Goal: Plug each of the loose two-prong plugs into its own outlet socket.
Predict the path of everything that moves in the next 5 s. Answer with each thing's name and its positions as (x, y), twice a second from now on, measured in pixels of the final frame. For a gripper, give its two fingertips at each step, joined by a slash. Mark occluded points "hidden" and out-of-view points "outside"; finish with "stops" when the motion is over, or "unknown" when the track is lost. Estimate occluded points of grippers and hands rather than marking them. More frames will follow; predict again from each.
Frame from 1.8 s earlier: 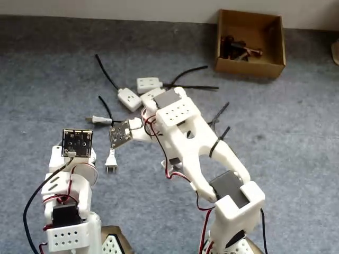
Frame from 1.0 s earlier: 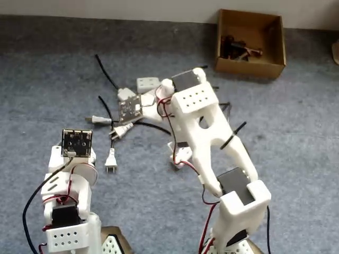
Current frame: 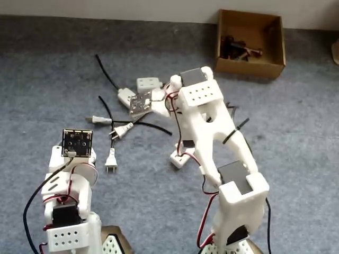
left gripper: (74, 132)/(77, 132) (72, 127)/(75, 127) (73, 126)/(76, 126) (75, 126)/(78, 126) (81, 127)/(84, 127) (88, 128)/(92, 128) (96, 129)/(100, 130) (98, 129)/(102, 129) (96, 127)/(100, 128) (94, 126)/(97, 126) (93, 123)/(96, 124)
right gripper: (191, 140)/(193, 144) (187, 141)/(189, 144) (182, 138)/(184, 142) (177, 135)/(179, 138) (167, 131)/(169, 135) (154, 128)/(156, 131) (142, 124)/(143, 128) (136, 123)/(137, 127) (136, 123)/(137, 127) (135, 124)/(136, 127) (132, 124)/(133, 128)

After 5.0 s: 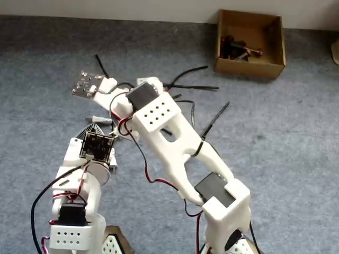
left gripper: (93, 123)/(96, 124) (101, 123)/(105, 123) (101, 121)/(105, 122) (100, 121)/(103, 121) (98, 120)/(102, 121) (96, 120)/(100, 120) (96, 120)/(101, 121) (96, 120)/(101, 121) (95, 120)/(99, 120) (92, 119)/(96, 120) (87, 118)/(91, 119)
right gripper: (132, 124)/(133, 128) (128, 126)/(129, 130) (119, 119)/(120, 123) (118, 120)/(119, 124) (117, 121)/(118, 125) (116, 122)/(117, 125) (117, 121)/(118, 125) (116, 121)/(117, 125) (116, 121)/(117, 125) (115, 122)/(116, 126) (119, 120)/(120, 123)

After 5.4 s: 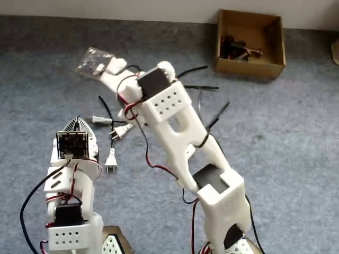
right gripper: (141, 110)/(142, 114) (162, 107)/(164, 111) (184, 119)/(185, 122) (192, 129)/(194, 133) (198, 137)/(200, 141) (195, 140)/(196, 143) (192, 142)/(193, 145) (189, 144)/(190, 148) (189, 143)/(192, 150) stops

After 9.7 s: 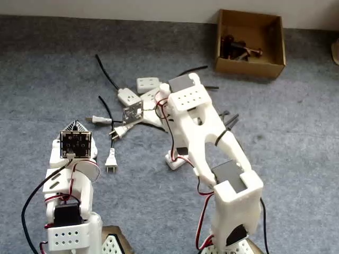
white two-prong plug with black cord: (179, 151) (178, 151) (179, 151) (180, 151) (183, 148) (191, 143) (200, 137) (198, 135) (194, 132) (196, 131) (200, 127)
right gripper: (186, 146)/(188, 150) (184, 147)/(186, 151) (186, 146)/(188, 150) (196, 143)/(197, 147) (211, 140)/(212, 144) (229, 136)/(230, 139) (238, 132)/(239, 135) (231, 130)/(232, 134) (223, 132)/(224, 135) (223, 130)/(224, 133) (228, 122)/(229, 125)

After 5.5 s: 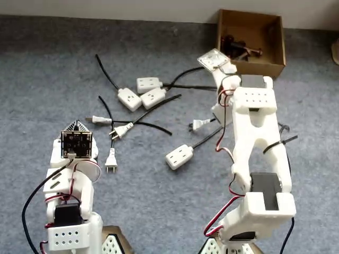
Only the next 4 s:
right gripper: (233, 114)/(234, 117) (231, 114)/(232, 117) (236, 109)/(237, 113) (255, 111)/(251, 116) (239, 110)/(234, 119) (236, 115)/(232, 124) (230, 119)/(227, 129) (227, 122)/(225, 132) (224, 125)/(223, 135)

